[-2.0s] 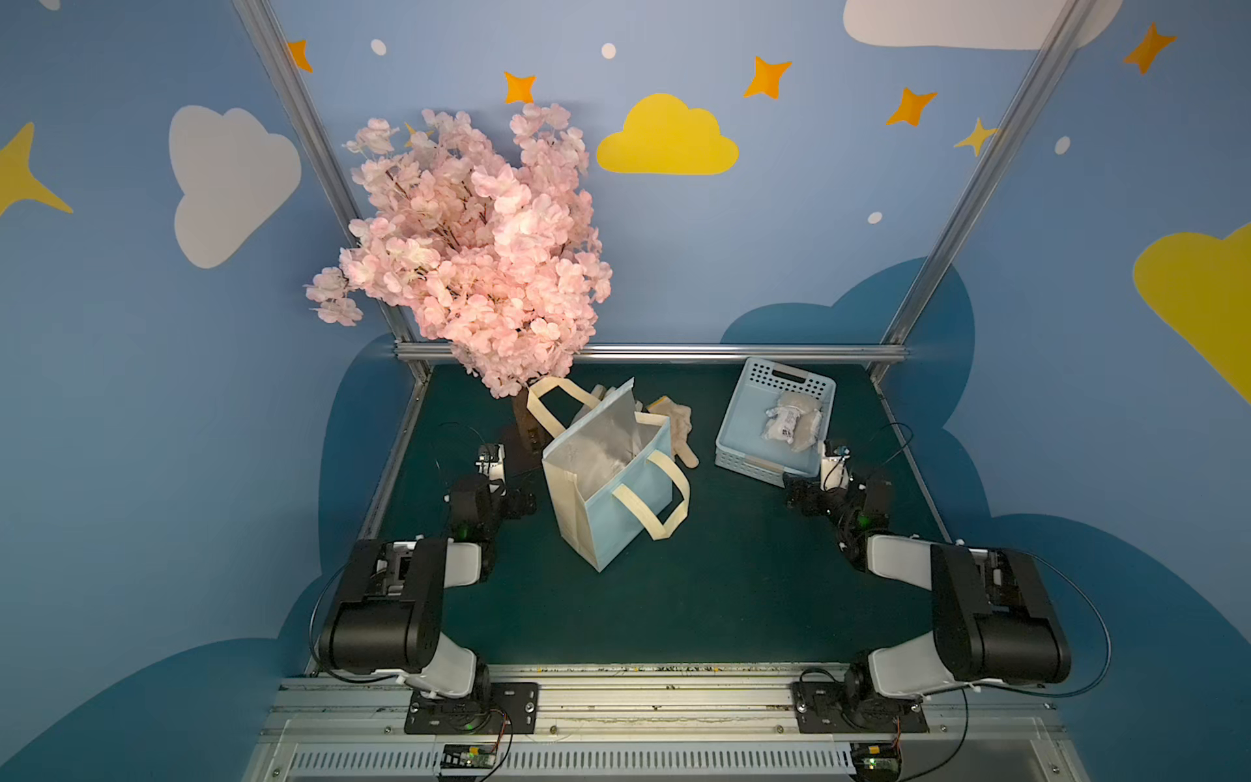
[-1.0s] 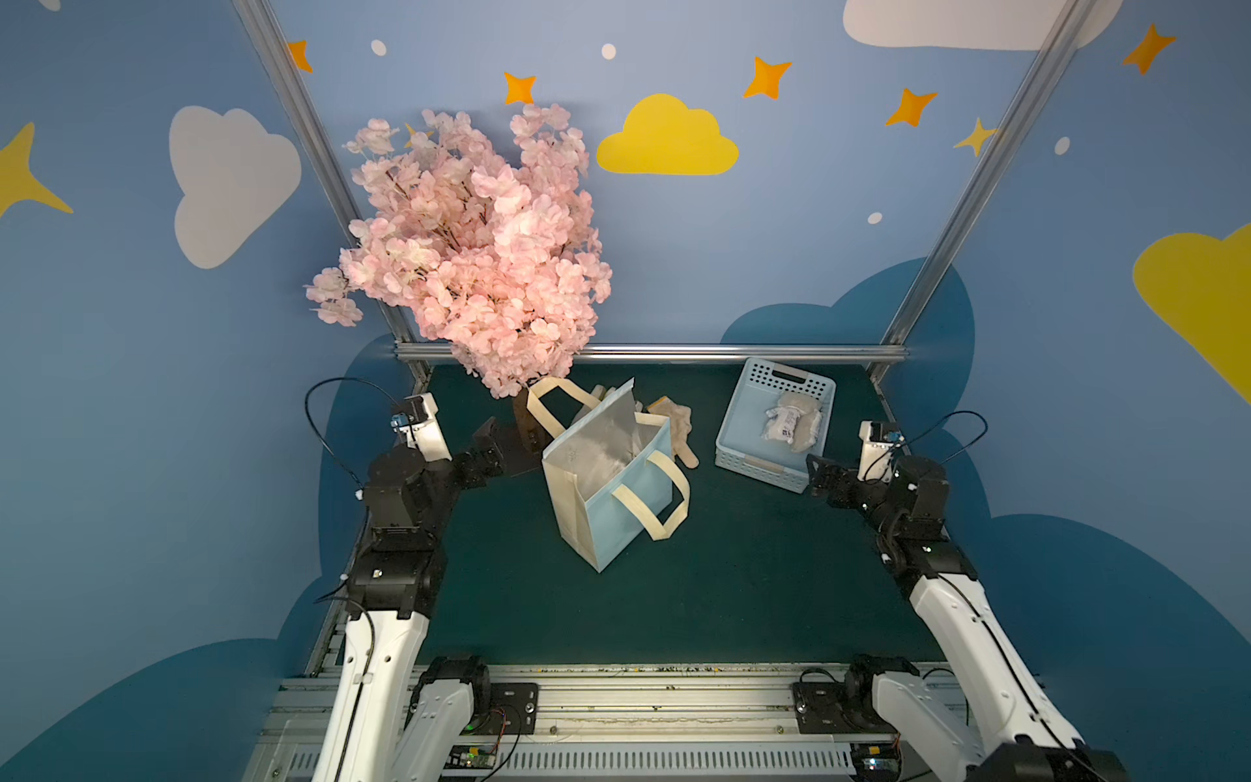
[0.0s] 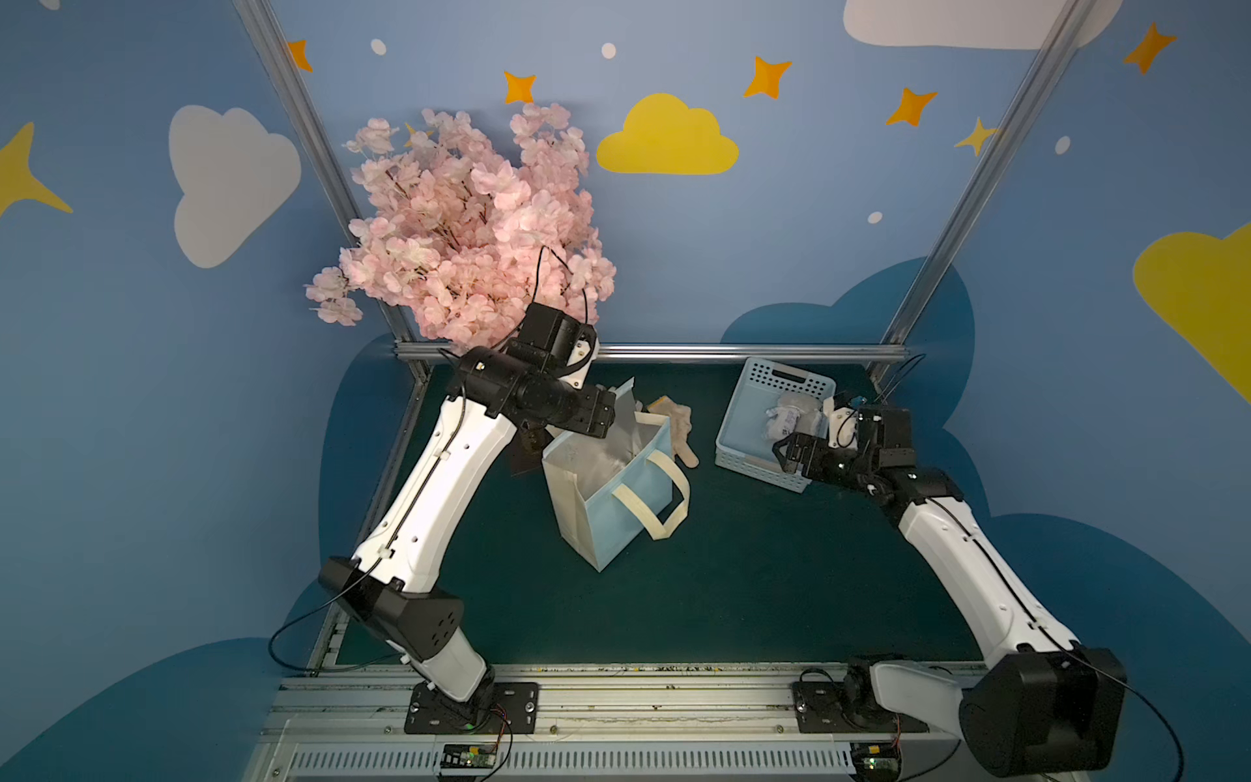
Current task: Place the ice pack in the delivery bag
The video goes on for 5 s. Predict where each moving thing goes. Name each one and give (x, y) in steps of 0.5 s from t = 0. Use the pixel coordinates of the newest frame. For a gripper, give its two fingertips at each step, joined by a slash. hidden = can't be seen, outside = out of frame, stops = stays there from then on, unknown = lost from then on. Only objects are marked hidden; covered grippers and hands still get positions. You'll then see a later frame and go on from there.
light blue insulated delivery bag: (614, 475) (612, 476) (616, 490) (625, 506) (642, 501) (647, 500) (663, 513) stops
light blue plastic basket: (776, 422) (776, 422) (776, 423) (776, 427) (773, 442) (770, 457) stops
white ice pack: (786, 420) (786, 420) (786, 420) hidden hidden hidden (768, 454) (768, 456) (768, 452) (737, 391) hidden
white ice pack: (803, 428) (803, 428) hidden hidden hidden hidden (788, 452) stops
white adhesive backing strip: (588, 416) (589, 418) (597, 439) (607, 459) (616, 458) (630, 456) (640, 468) (643, 469) (643, 469) stops
left gripper: (616, 401)/(610, 430) (611, 400)/(598, 423) (606, 426)/(599, 436) (614, 452)/(611, 457) (625, 450)/(623, 456) (639, 448)/(637, 454) (645, 458)/(643, 464) stops
right gripper: (780, 469)/(774, 446) (782, 468)/(776, 447) (753, 453)/(749, 431) (709, 442)/(706, 423) (723, 473)/(718, 460) (734, 477)/(740, 463) (746, 467)/(785, 463) (745, 464)/(782, 460) (753, 467)/(776, 460) (729, 430)/(721, 414) (700, 457)/(682, 437)

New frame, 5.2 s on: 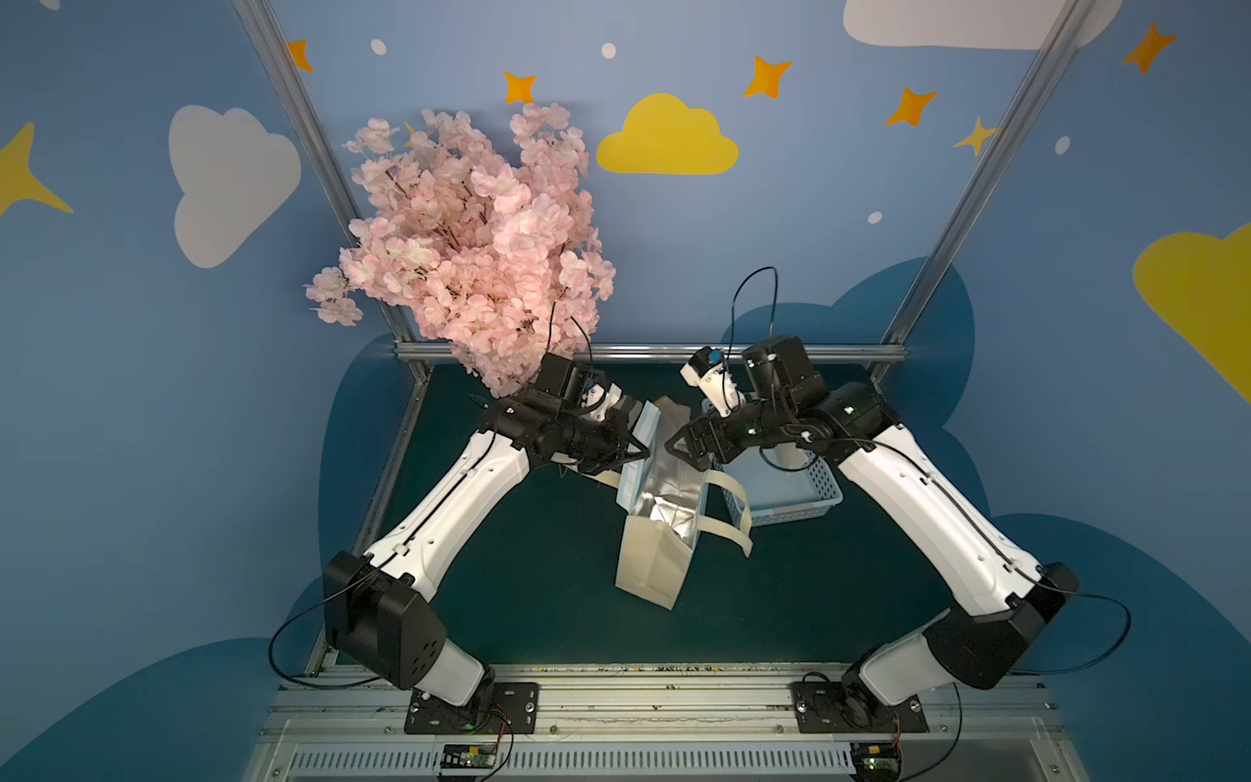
white ice pack: (788, 452) (788, 452) (788, 452) (788, 452) (788, 455) (738, 428) (687, 447) (669, 508) stops
right gripper: (688, 467)/(667, 446) (768, 425)/(760, 407) (762, 446)/(785, 437) (765, 463)/(794, 454) (771, 468)/(794, 462) (729, 455)/(731, 443) (692, 456)/(675, 439) (714, 451)/(693, 433) (756, 420)/(740, 405) (752, 432)/(737, 419) (751, 443)/(737, 432)

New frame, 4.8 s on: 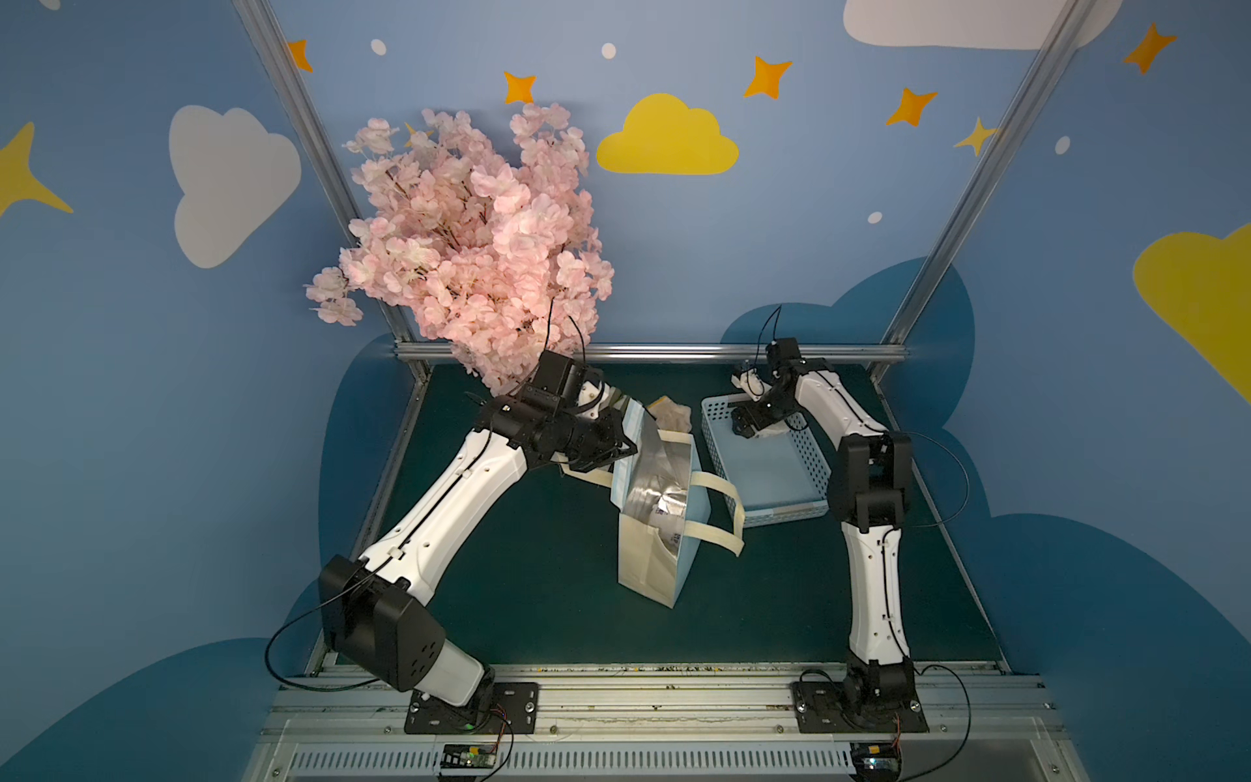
white ice pack: (768, 426) (774, 442) (776, 454) (774, 454) (770, 454) (771, 457) (772, 461) (786, 434) (764, 374) (705, 381) (668, 431)
right gripper: (749, 438)/(735, 426) (754, 452)/(741, 442) (760, 452)/(749, 440) (768, 442)/(735, 430) (784, 459)/(741, 438) (783, 465)/(746, 448) (782, 470)/(752, 458) (786, 442)/(764, 432) (754, 414)/(742, 400) (701, 421)/(690, 407) (673, 453)/(660, 438)

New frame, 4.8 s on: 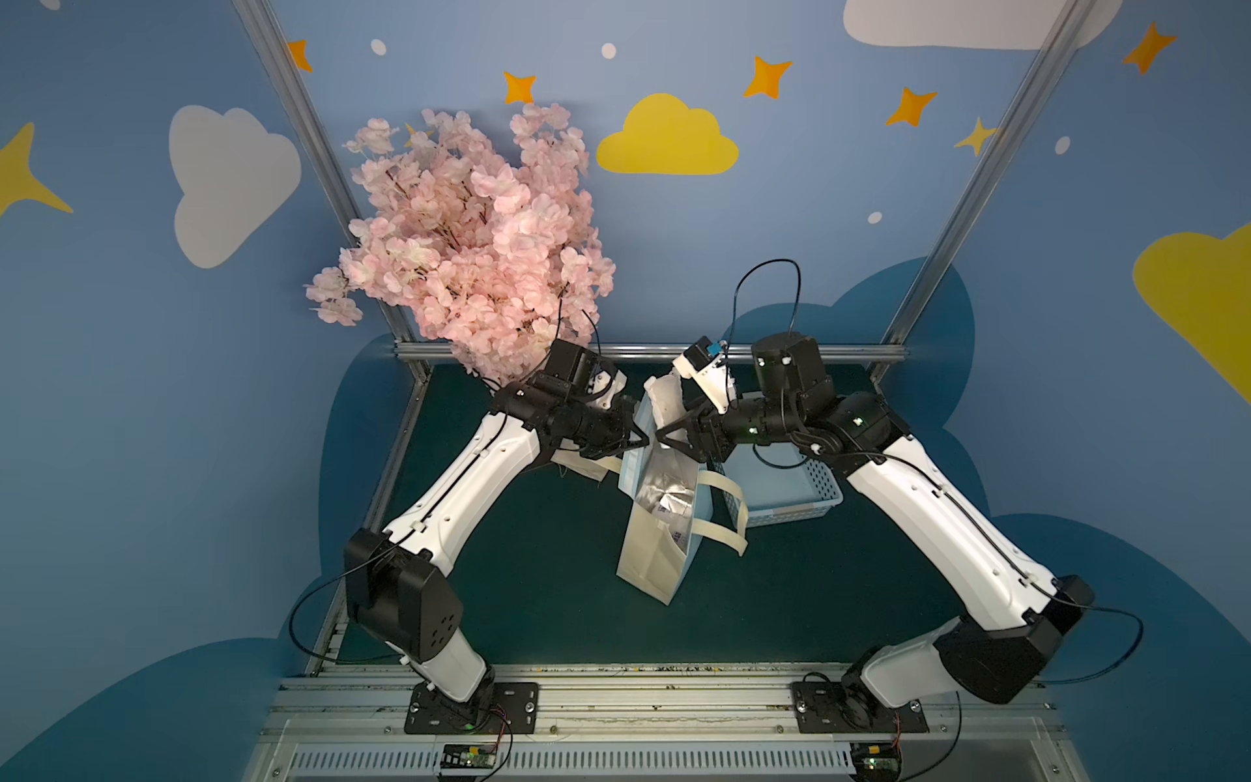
white ice pack: (667, 405) (669, 471) (668, 507) (667, 508) (667, 508) hidden hidden hidden hidden hidden hidden
left gripper: (649, 438)/(647, 444) (644, 439)/(642, 445) (641, 442)/(639, 448) (643, 452)/(632, 465) (640, 462)/(624, 479) (636, 465)/(622, 481) stops
right gripper: (667, 446)/(657, 432) (683, 465)/(666, 446) (689, 488)/(673, 470) (683, 495)/(671, 481) (678, 493)/(666, 479) (662, 507)/(659, 488) (646, 513)/(645, 493) (638, 521)/(636, 500) (634, 515)/(634, 496) (629, 506)/(629, 491) (628, 502)/(628, 489)

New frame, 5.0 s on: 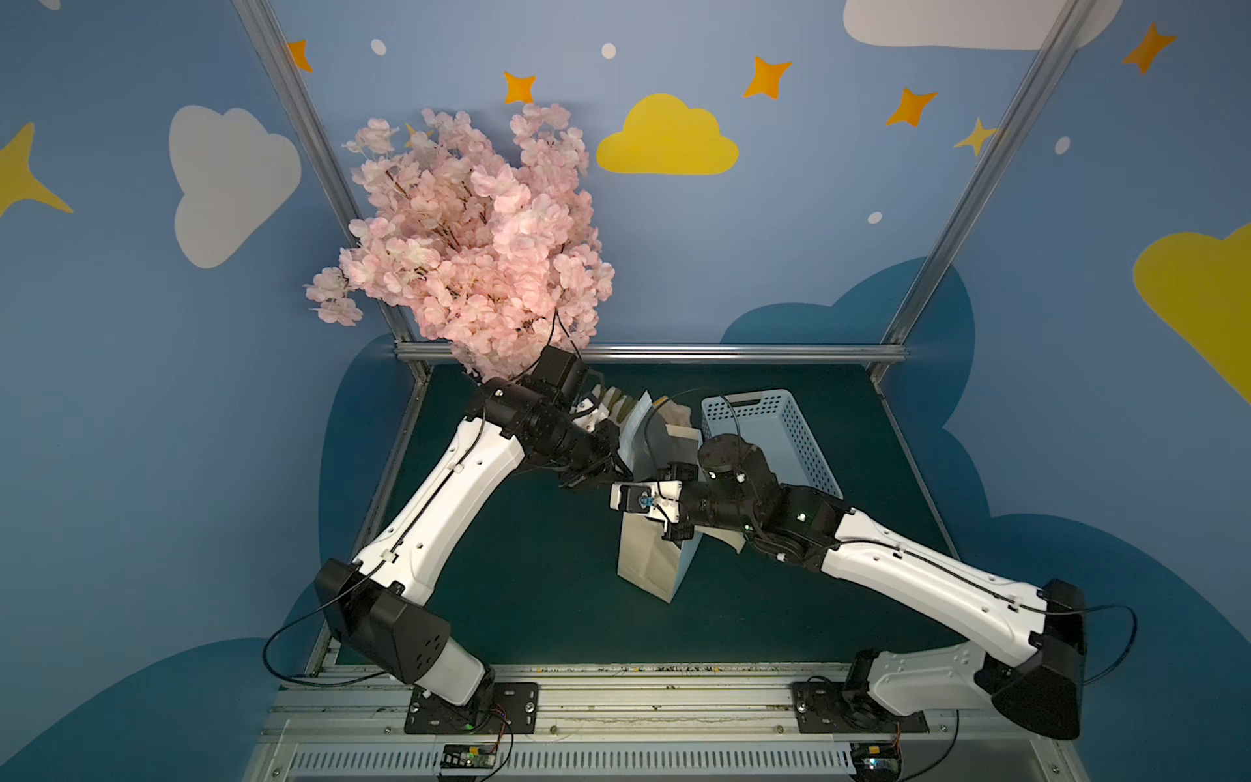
left gripper: (633, 473)/(629, 479) (633, 473)/(629, 479) (633, 473)/(629, 479) (633, 473)/(629, 479) (633, 473)/(629, 479) (633, 473)/(629, 479) (633, 473)/(629, 479) (633, 473)/(629, 479) (633, 473)/(629, 479) (623, 440)/(598, 465) (625, 452)/(609, 473)

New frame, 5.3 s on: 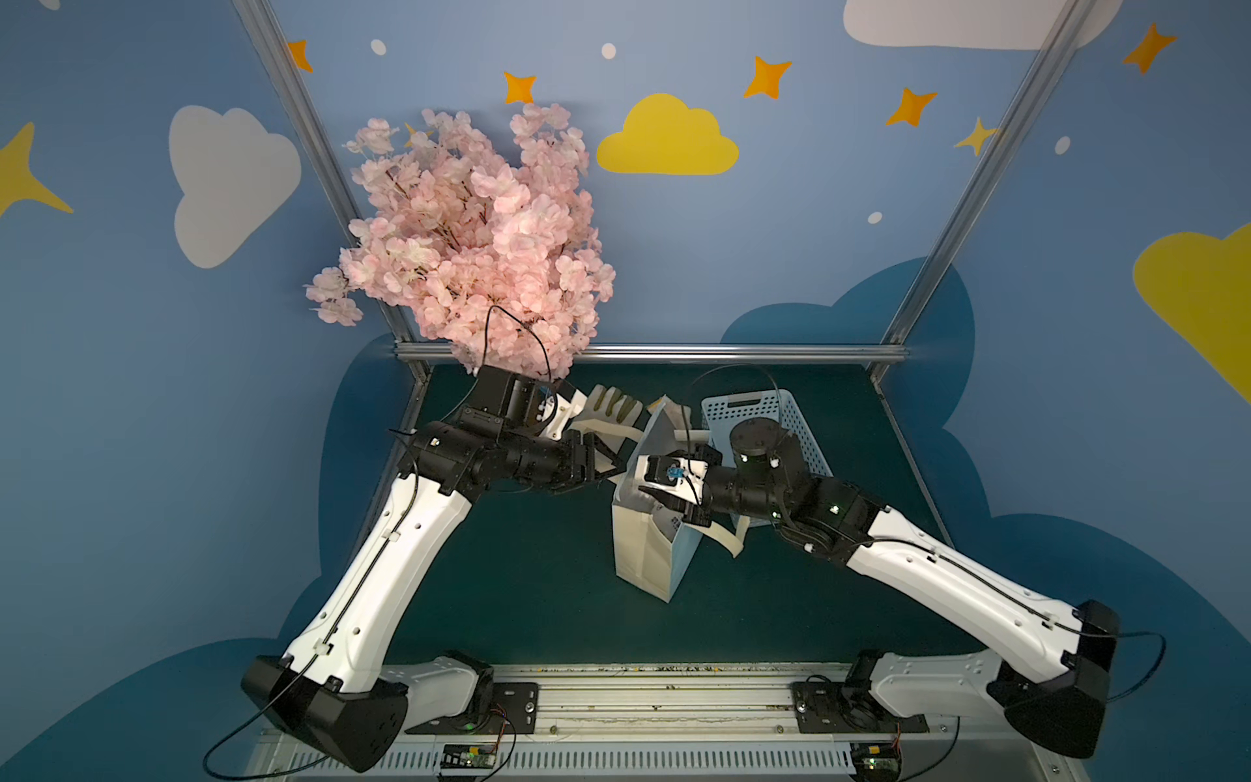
white adhesive backing strip: (641, 442) (641, 442) (643, 440) (643, 438) (643, 438) (643, 438) (638, 440) (653, 426) (677, 406) (750, 351) (852, 395)
left gripper: (625, 459)/(616, 477) (639, 463)/(631, 477) (625, 467)/(622, 473) (625, 466)/(622, 472) (625, 465)/(622, 471) (625, 462)/(621, 468) (621, 455)/(617, 463) (612, 462)/(607, 476) (605, 473)/(597, 495) (619, 507)/(608, 524) (616, 510)/(606, 526)
right gripper: (639, 491)/(641, 481) (635, 499)/(637, 483) (625, 502)/(628, 487) (620, 500)/(622, 487) (618, 496)/(620, 486) (619, 492)/(621, 484) (629, 484)/(631, 478) (661, 457)/(663, 451) (701, 421)/(703, 416) (779, 357)/(781, 351) (882, 397)/(884, 391)

